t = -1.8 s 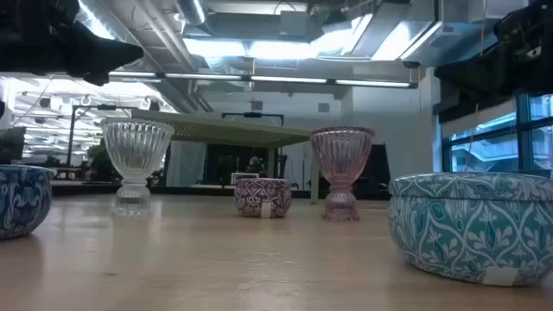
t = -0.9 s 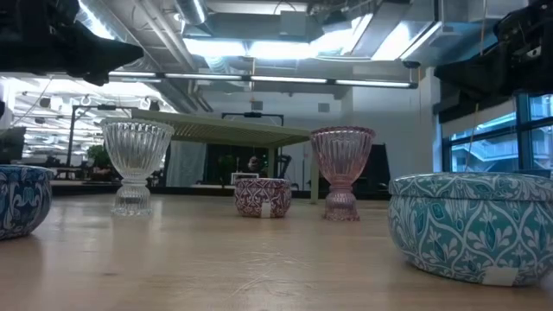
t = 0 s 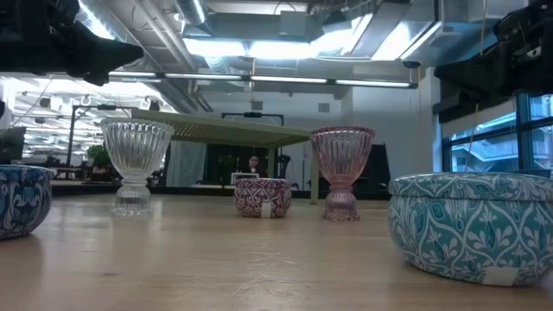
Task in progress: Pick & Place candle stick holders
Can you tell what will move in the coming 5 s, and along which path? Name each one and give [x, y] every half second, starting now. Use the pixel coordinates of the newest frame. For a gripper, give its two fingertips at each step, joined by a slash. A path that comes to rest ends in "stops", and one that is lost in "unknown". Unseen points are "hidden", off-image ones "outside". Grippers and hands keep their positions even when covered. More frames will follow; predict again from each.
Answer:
robot's left gripper: [143, 53]/[143, 53] [143, 53]/[143, 53] [143, 53]/[143, 53] [143, 53]/[143, 53] [143, 53]/[143, 53] [142, 50]/[142, 50] [146, 12]/[142, 4] [152, 8]/outside [99, 44]/[86, 26] [6, 69]/outside outside
robot's right gripper: [435, 71]/[434, 72] [435, 71]/[434, 72] [435, 72]/[434, 72] [435, 71]/[434, 72] [436, 62]/[435, 63] [439, 37]/[438, 38] outside/[444, 10] outside/[432, 3] stops

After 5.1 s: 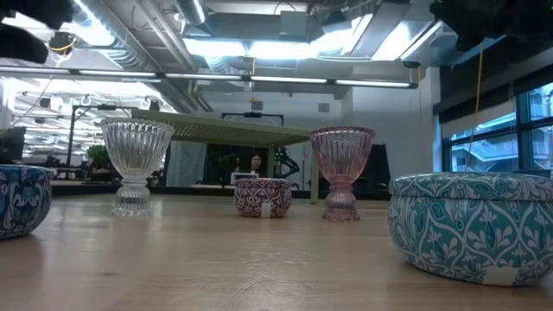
pink ribbed glass candle holder: hidden hidden hidden hidden hidden [39, 97] [71, 64] [140, 43] [160, 80] [159, 93] [162, 101]
robot's left gripper: outside outside outside outside [25, 62]/[25, 62] [24, 68]/[24, 68] [69, 30]/[68, 30] [129, 20]/[129, 20] [150, 56]/[150, 56] [143, 72]/[143, 71] [150, 86]/[151, 86]
robot's right gripper: outside/[431, 6] outside/[431, 3] outside/[432, 0] outside outside outside stops

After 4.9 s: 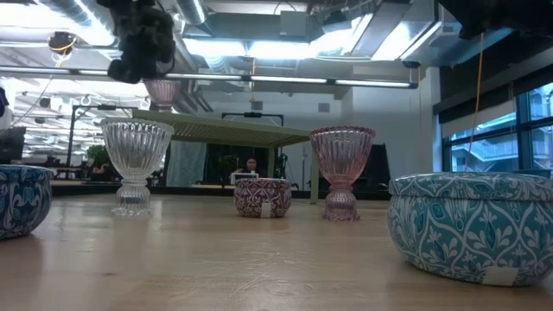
pink ribbed glass candle holder: [162, 101] hidden [114, 175] [109, 178] [106, 181] [84, 180] [61, 178] [47, 177] [35, 176] [35, 176] [24, 176]
robot's left gripper: [151, 83]/[151, 82] [144, 78]/[144, 78] [159, 56]/[159, 56] [146, 45]/[146, 45] [122, 54]/[127, 54] [98, 93]/[100, 95] [61, 128]/[59, 129] [45, 144]/[36, 146] [54, 143]/[51, 147] [49, 149]/[41, 157] [36, 160]/[31, 166]
robot's right gripper: outside outside outside/[431, 3] outside/[430, 7] outside/[430, 7] outside/[432, 2] outside/[432, 2] outside/[432, 2] outside/[433, 2] outside/[432, 2] outside/[428, 10]

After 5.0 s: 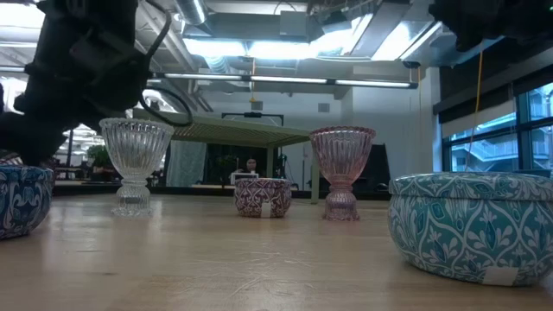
pink ribbed glass candle holder: [24, 176] [31, 149] [66, 91] [130, 34] [160, 58] [162, 88] [156, 93] [155, 96] [154, 99] stops
robot's left gripper: [36, 160]/[31, 166] [22, 132]/[21, 133] [51, 80]/[50, 79] [130, 15]/[130, 13] [155, 59]/[156, 58] [152, 79]/[153, 78] [146, 85]/[147, 84] [145, 90]/[146, 89] [146, 93]/[147, 92] [141, 96]/[145, 94] [148, 98]/[152, 95]

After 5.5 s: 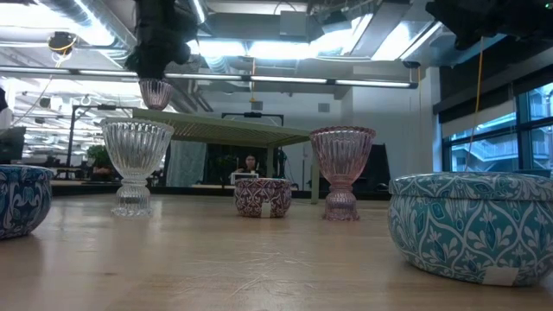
robot's left gripper: [151, 94]/[155, 91] [170, 56]/[174, 53] [187, 9]/[186, 5] [173, 42]/[172, 42] [139, 80]/[138, 78] [141, 85]/[137, 78] [167, 69]/[164, 65] [131, 40]/[134, 39] [113, 94]/[122, 98] [130, 86]/[142, 89] [146, 81]/[158, 82]

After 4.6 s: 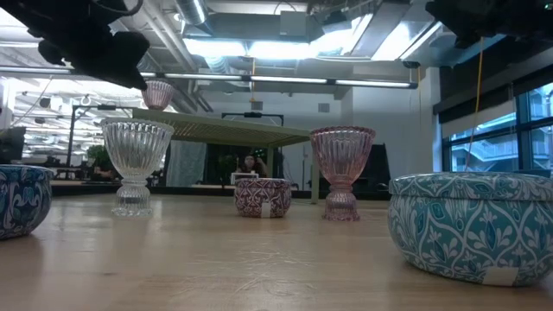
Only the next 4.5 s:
robot's left gripper: [134, 83]/[146, 86] [149, 73]/[161, 74] [139, 21]/[144, 19] [116, 75]/[121, 73] [117, 79]/[122, 78] [118, 101]/[119, 101] [119, 107]/[119, 107] [133, 111]/[133, 111] [143, 118]/[143, 118] [152, 122]/[152, 122]
robot's right gripper: outside/[426, 6] outside/[426, 5] outside/[426, 5] outside/[427, 3] outside/[428, 1] outside outside stops

